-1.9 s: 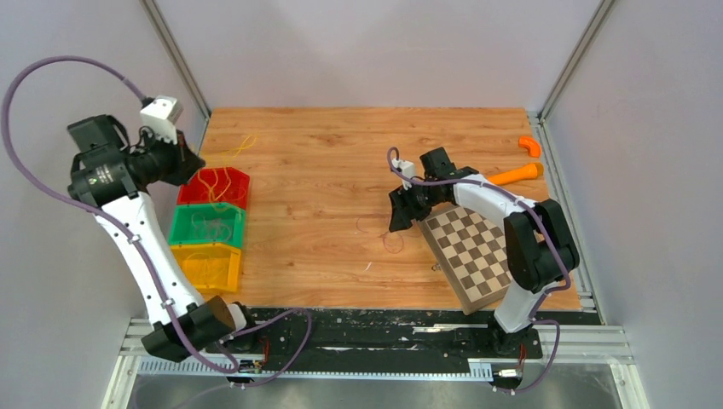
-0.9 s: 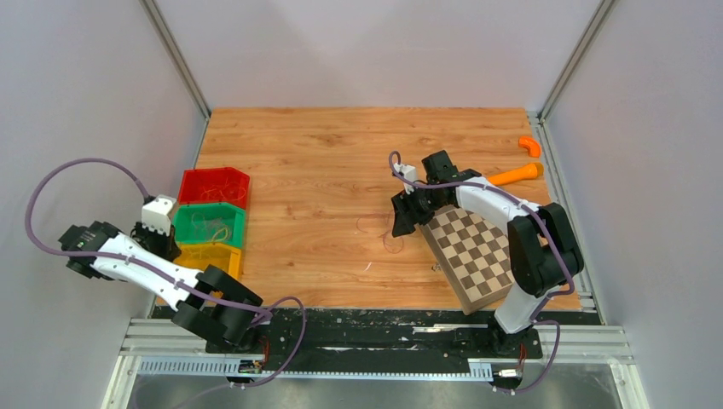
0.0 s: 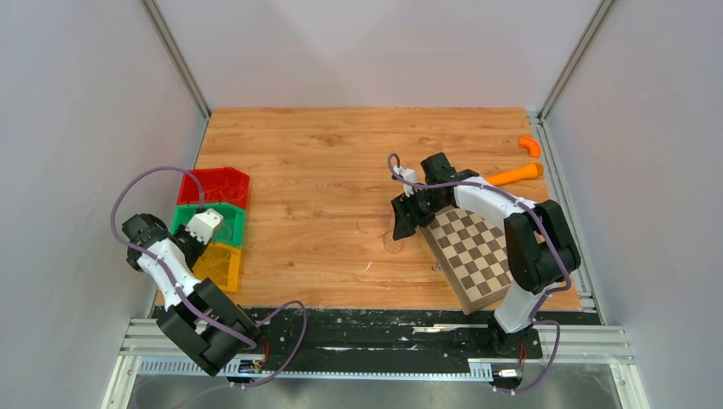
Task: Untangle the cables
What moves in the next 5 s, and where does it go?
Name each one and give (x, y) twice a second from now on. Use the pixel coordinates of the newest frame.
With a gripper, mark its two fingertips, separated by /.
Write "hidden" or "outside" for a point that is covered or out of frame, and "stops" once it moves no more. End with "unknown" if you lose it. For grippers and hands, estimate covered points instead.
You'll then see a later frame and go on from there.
thin yellow cable: (211, 255) (206, 234) (212, 244) (209, 259) stops
thin red cable: (383, 233) (383, 233) (383, 233) (383, 233) (383, 233) (383, 233) (383, 233) (383, 233) (383, 233) (381, 233) (375, 135)
robot's left gripper: (197, 258)/(197, 258) (184, 224)/(184, 224) (190, 243)/(190, 243) (198, 269)/(198, 269) (189, 268)/(189, 268) (180, 249)/(195, 263) (205, 206)/(230, 230) (250, 195)/(273, 215) (265, 197)/(287, 216) (258, 178)/(284, 196) (266, 155)/(291, 176)
robot's right gripper: (394, 237)/(406, 229) (395, 238)/(406, 230) (395, 239)/(406, 230) (396, 241)/(407, 233) (396, 241)/(407, 233) (396, 241)/(407, 232) (398, 237)/(410, 227) (390, 238)/(403, 226) (391, 248)/(402, 230) (399, 242)/(399, 241) (396, 127)/(397, 126)

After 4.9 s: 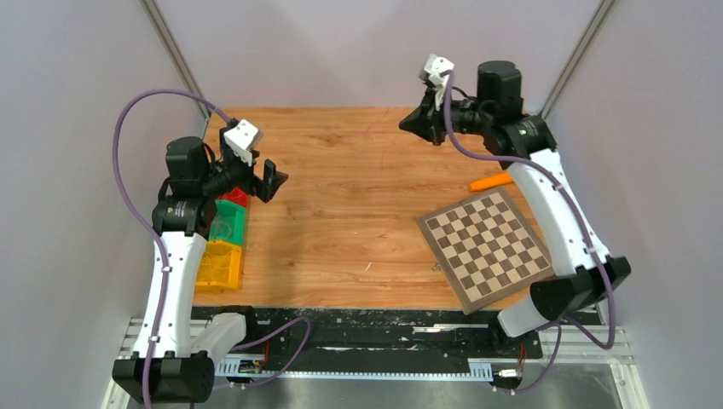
thin red cable: (376, 129) (366, 175) (363, 194) (367, 203) (370, 212) (355, 212) (305, 196) (219, 209) (198, 197) (173, 154) (142, 142)
robot's left gripper: (261, 154)/(288, 174) (315, 169)/(330, 196) (355, 176)/(366, 205) (367, 190)/(375, 208) (365, 195)/(365, 195) (343, 181)/(343, 181) (294, 169)/(294, 169) (222, 176)/(222, 176) (172, 145)/(172, 145) (134, 109)/(134, 109) (106, 110)/(106, 110)
robot's right gripper: (396, 128)/(397, 127) (375, 160)/(375, 159) (362, 169)/(362, 168) (361, 169)/(361, 169) (378, 158)/(378, 157) (380, 180)/(380, 178) (369, 204)/(377, 187) (374, 202)/(385, 184) (377, 206)/(387, 188) (378, 210)/(389, 191) (379, 211)/(389, 193)

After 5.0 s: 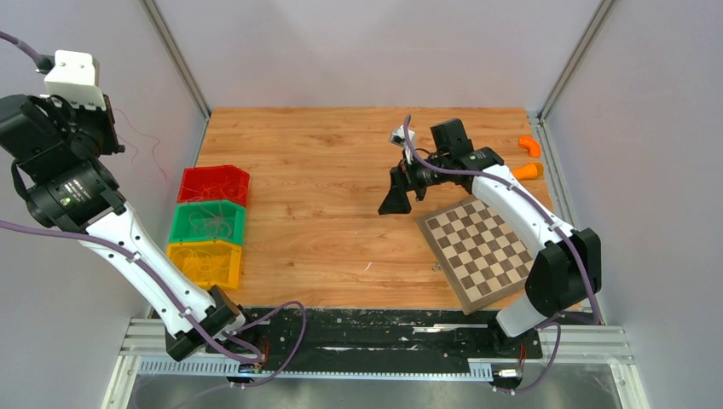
thin red cable: (140, 141) (166, 198) (192, 221) (204, 226) (206, 226) stops
robot's left gripper: (107, 113)/(107, 113) (135, 155)/(135, 155) (178, 193)/(178, 193) (192, 214)/(192, 214) (191, 225)/(191, 225) (184, 215)/(198, 220) (192, 222)/(211, 232) (214, 251)/(232, 260) (214, 254)/(225, 263) (215, 251)/(223, 260) (223, 250)/(229, 259)
robot's right gripper: (379, 211)/(389, 193) (378, 214)/(389, 197) (378, 216)/(389, 200) (379, 217)/(390, 202) (379, 219)/(391, 205) (380, 220)/(392, 206) (381, 223)/(393, 209) (383, 226)/(395, 212) stops

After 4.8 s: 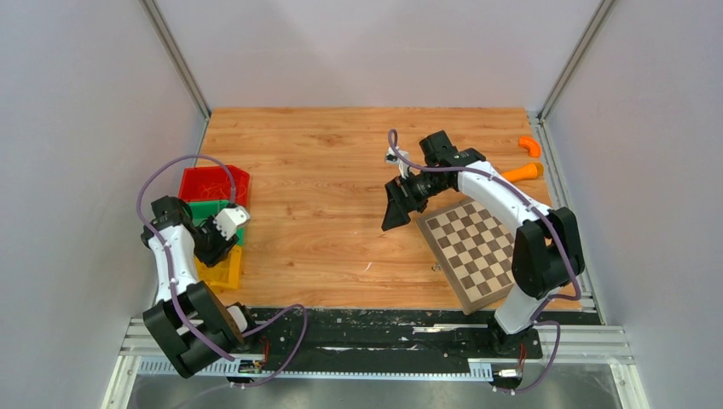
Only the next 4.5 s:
robot's left gripper: (220, 248)/(227, 257) (223, 250)/(229, 258) (217, 250)/(219, 255) (213, 238)/(213, 238) (193, 201)/(193, 201) (195, 194)/(195, 194) (219, 228)/(219, 228) (222, 228)/(222, 228) (198, 202)/(221, 215) (186, 144)/(219, 155)
robot's right gripper: (382, 228)/(395, 216) (382, 229)/(395, 216) (382, 229)/(395, 217) (382, 229)/(395, 217) (382, 230)/(395, 218) (382, 231)/(395, 220) (383, 231)/(395, 220) (383, 232)/(395, 220) (383, 232)/(396, 221) (402, 200)/(418, 191)

